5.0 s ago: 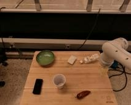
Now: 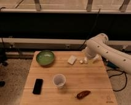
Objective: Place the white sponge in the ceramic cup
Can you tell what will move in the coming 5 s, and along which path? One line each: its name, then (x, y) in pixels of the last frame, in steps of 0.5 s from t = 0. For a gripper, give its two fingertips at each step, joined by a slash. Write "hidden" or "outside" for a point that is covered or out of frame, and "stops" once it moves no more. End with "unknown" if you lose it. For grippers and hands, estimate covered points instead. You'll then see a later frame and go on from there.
robot's right gripper: (88, 65)/(82, 53) (86, 64)/(80, 52) (84, 64)/(78, 52) (81, 63)/(75, 52) (80, 63)/(74, 52) (78, 63)/(72, 53) (77, 63)/(71, 53) (77, 64)/(70, 54) (76, 65)/(70, 56) (75, 66)/(69, 56) (75, 67)/(69, 57)

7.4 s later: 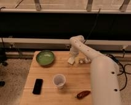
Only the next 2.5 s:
white sponge: (72, 60) (72, 60) (71, 59) (70, 59) (69, 58) (67, 58)
robot's right gripper: (76, 64)/(69, 57) (74, 64)/(69, 59) (72, 61)/(71, 60) (68, 61)/(68, 60) (68, 59)/(67, 59) (67, 59)/(67, 58)

